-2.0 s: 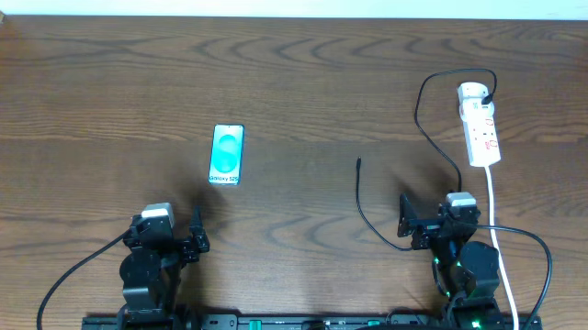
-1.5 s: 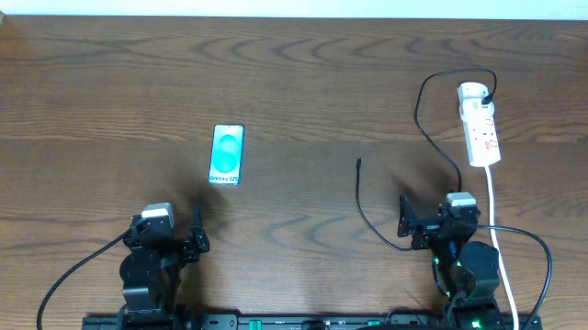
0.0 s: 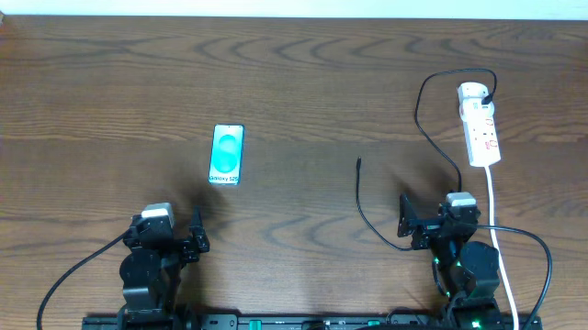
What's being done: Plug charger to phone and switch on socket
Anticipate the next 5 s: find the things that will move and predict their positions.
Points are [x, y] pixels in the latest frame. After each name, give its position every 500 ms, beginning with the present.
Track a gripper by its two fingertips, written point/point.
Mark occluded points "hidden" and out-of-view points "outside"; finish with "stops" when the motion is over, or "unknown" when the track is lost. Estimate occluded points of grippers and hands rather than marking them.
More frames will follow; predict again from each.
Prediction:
robot's left gripper: [154, 213]/[197, 209] [164, 208]/[208, 209] [158, 161]/[204, 159] [183, 166]/[222, 158] [201, 156]/[225, 152] [183, 140]/[226, 138] [188, 139]/[232, 135] [194, 149]/[235, 145] [202, 149]/[243, 146] stops

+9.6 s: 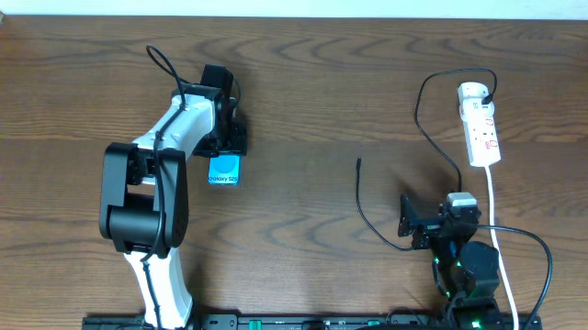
blue Galaxy phone: [225, 154] [225, 154] [225, 154] [223, 147] [223, 136] [225, 122] [225, 109] [219, 103] [213, 97] [212, 126] [215, 153]
robot's left gripper: [213, 151]/[240, 152] [213, 151]/[240, 152] [213, 152]/[240, 152] [212, 149]/[239, 149] [202, 122]/[233, 117] [225, 127]/[248, 105] [224, 118]/[223, 81] [228, 110]/[219, 69] [218, 109]/[212, 71] [195, 148]/[205, 116] [189, 161]/[208, 133]

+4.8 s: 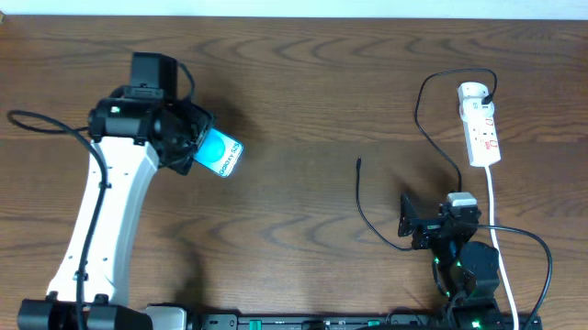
blue Galaxy phone: [213, 148] [217, 161] [219, 166] [221, 165] [222, 162] [217, 157] [222, 156] stops
robot's left gripper: [190, 156]/[207, 126] [195, 172]/[215, 147] [197, 169]/[216, 144] [200, 170]/[219, 144] [204, 172]/[217, 142] [202, 172]/[209, 141] [214, 171]/[217, 140] [212, 170]/[213, 139] [221, 176]/[221, 146] stops
robot's right gripper: [404, 195]/[449, 193] [409, 183]/[455, 182] [404, 139]/[452, 136] [335, 65]/[357, 67] [290, 83]/[305, 102] [255, 116]/[275, 130] [238, 132]/[259, 142] [236, 135]/[257, 144] [225, 141]/[245, 147] [227, 142]/[243, 146] [225, 145]/[240, 148]

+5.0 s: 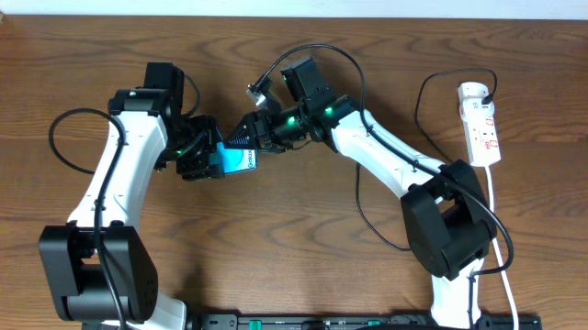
robot's left gripper: [222, 173]/[221, 144] [223, 172]/[222, 142] [223, 171]/[222, 141] [223, 171]/[223, 141] [227, 170]/[226, 140] [226, 170]/[227, 140] [226, 170]/[227, 140] [227, 170]/[228, 140] [228, 171]/[229, 140] [228, 156]/[229, 148] [227, 153]/[227, 150]
robot's right gripper: [225, 145]/[240, 148] [223, 148]/[237, 151] [225, 148]/[236, 151] [227, 148]/[235, 150] [226, 149]/[236, 151] [229, 151]/[240, 154] [232, 152]/[242, 154] [234, 152]/[242, 153] [236, 152]/[240, 153] [237, 157]/[237, 157] [235, 161]/[235, 161]

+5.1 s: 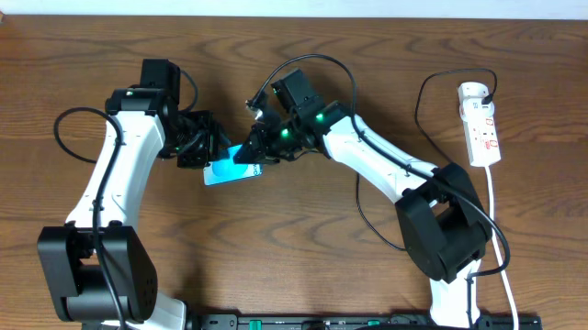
blue Galaxy phone: [232, 164] [267, 141] [297, 116] [300, 82] [280, 54] [259, 53] [241, 52] [235, 55] [228, 58] [228, 55] [229, 52]
robot's left gripper: [226, 157]/[228, 143] [214, 154]/[223, 125] [217, 133]/[233, 97] [222, 113]/[235, 77] [225, 90]/[237, 55] [224, 75]/[233, 38] [218, 65]/[220, 30] [219, 60]/[220, 28] [220, 51]/[220, 38] [224, 44]/[224, 33] [228, 42]/[228, 34]
robot's right gripper: [238, 160]/[238, 160] [275, 145]/[275, 145] [306, 112]/[306, 112] [309, 78]/[309, 78] [289, 54]/[289, 54] [256, 53]/[256, 53] [250, 52]/[250, 52] [236, 56]/[236, 56] [230, 60]/[230, 60] [234, 55]/[234, 55] [236, 53]/[236, 53]

